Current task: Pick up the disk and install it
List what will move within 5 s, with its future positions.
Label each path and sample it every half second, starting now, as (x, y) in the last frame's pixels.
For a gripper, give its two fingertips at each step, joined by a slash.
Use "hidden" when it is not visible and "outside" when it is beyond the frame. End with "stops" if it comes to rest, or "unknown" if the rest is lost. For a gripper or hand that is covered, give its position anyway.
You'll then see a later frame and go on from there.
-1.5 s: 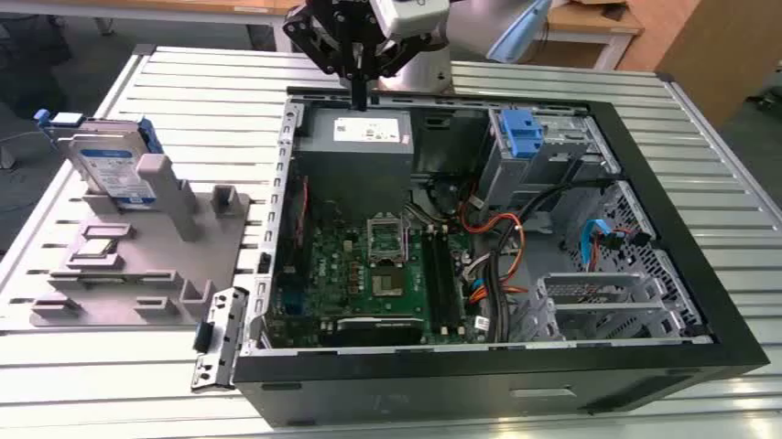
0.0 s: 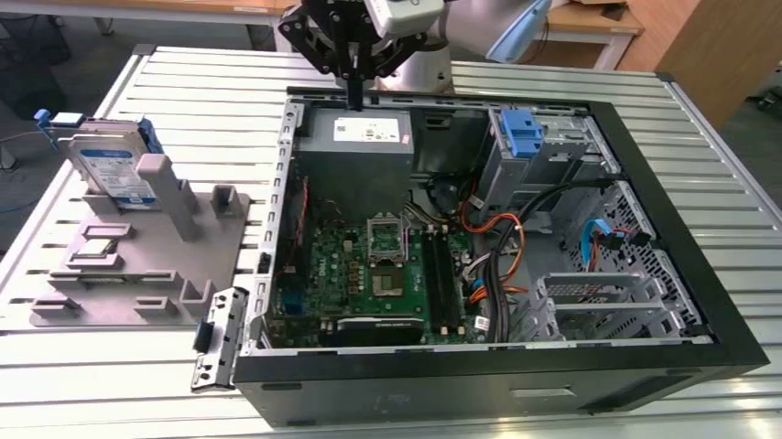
black robot gripper: (352, 110)/(359, 110) (350, 110)/(357, 110) (348, 110)/(355, 110) (345, 110)/(353, 110) (339, 110)/(346, 110) (330, 110)/(337, 110) (319, 110)/(326, 110) (314, 109)/(322, 109) stops

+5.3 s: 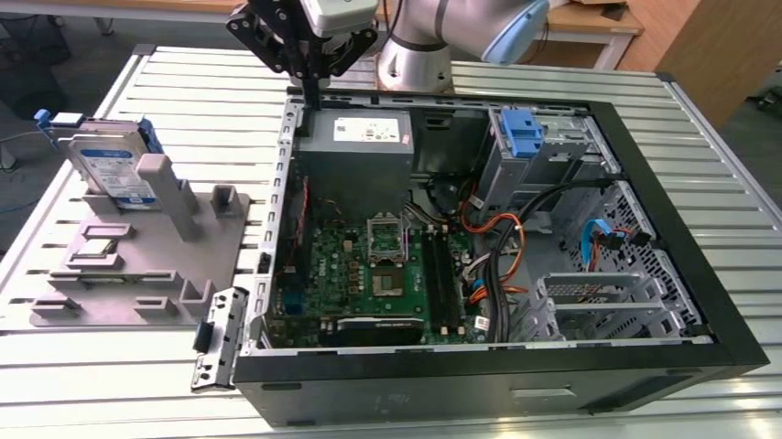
black robot gripper: (309, 109)/(316, 109) (305, 109)/(313, 109) (301, 109)/(309, 109) (298, 109)/(305, 109) (294, 109)/(301, 109) (291, 109)/(298, 109) (288, 109)/(295, 109) (285, 109)/(293, 109) (283, 109)/(290, 109) stops

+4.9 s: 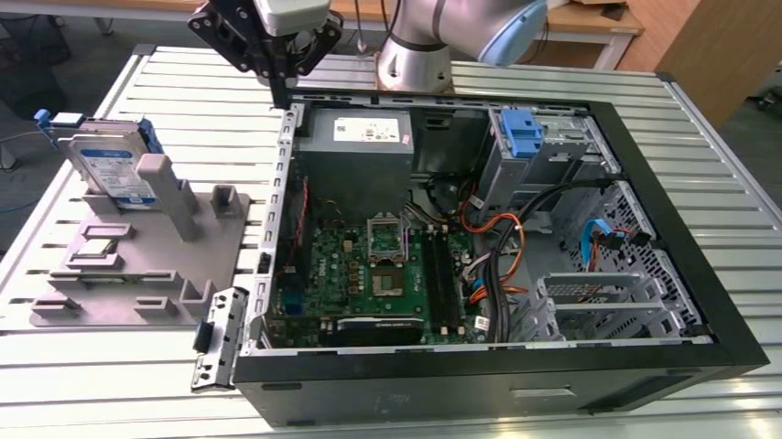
black robot gripper: (279, 109)/(286, 109) (276, 109)/(284, 109) (273, 108)/(280, 108) (268, 108)/(275, 108) (262, 108)/(270, 108) (257, 108)/(265, 108) (252, 107)/(261, 107) (250, 107)/(258, 107) (247, 107)/(255, 107) stops

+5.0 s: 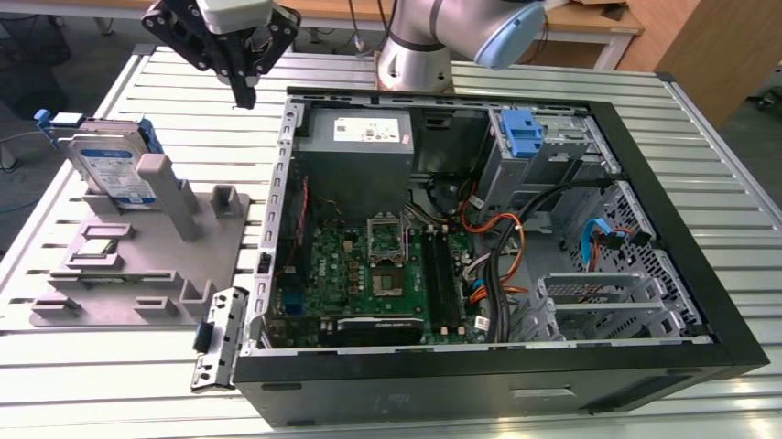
black robot gripper: (241, 107)/(249, 107) (235, 107)/(243, 107) (227, 107)/(235, 107) (217, 107)/(226, 107) (203, 107)/(212, 107) (191, 107)/(200, 107) (183, 107)/(192, 107) (179, 108)/(189, 108) (177, 108)/(186, 108) stops

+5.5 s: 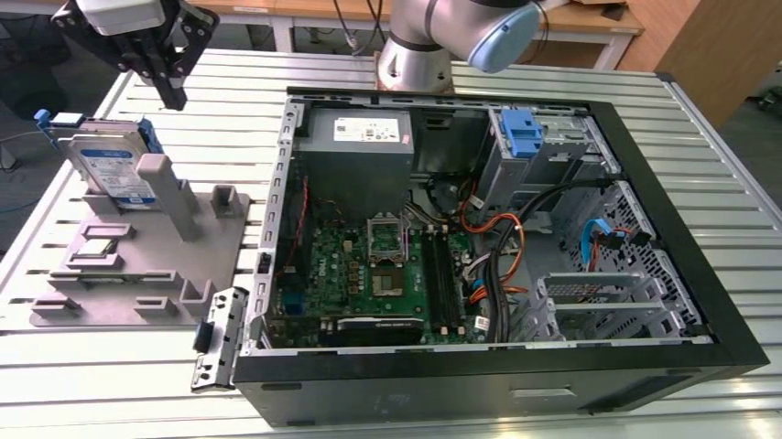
black robot gripper: (170, 109)/(178, 109) (165, 109)/(173, 109) (160, 109)/(168, 109) (155, 110)/(163, 110) (150, 110)/(158, 110) (145, 110)/(154, 110) (141, 110)/(150, 110) (136, 110)/(145, 110) (131, 110)/(141, 110) stops

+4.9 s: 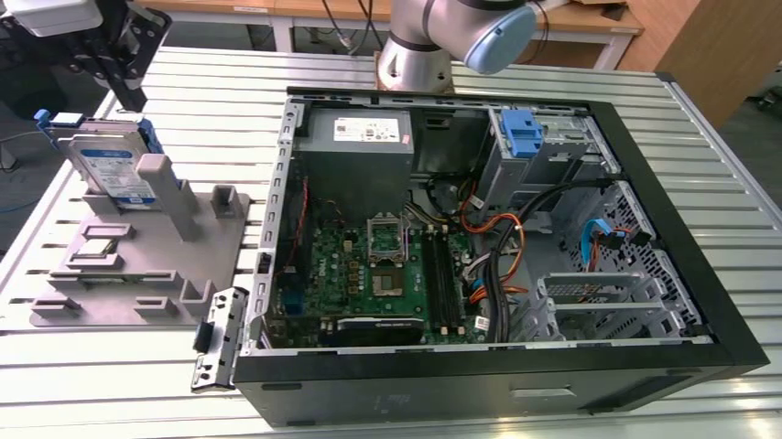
black robot gripper: (128, 110)/(138, 110) (125, 111)/(135, 111) (123, 111)/(132, 111) (120, 112)/(129, 112) (119, 112)/(129, 112) (118, 112)/(127, 112) (116, 111)/(126, 112) (111, 111)/(121, 112) (107, 112)/(117, 113) (102, 112)/(112, 113) (97, 112)/(107, 113)

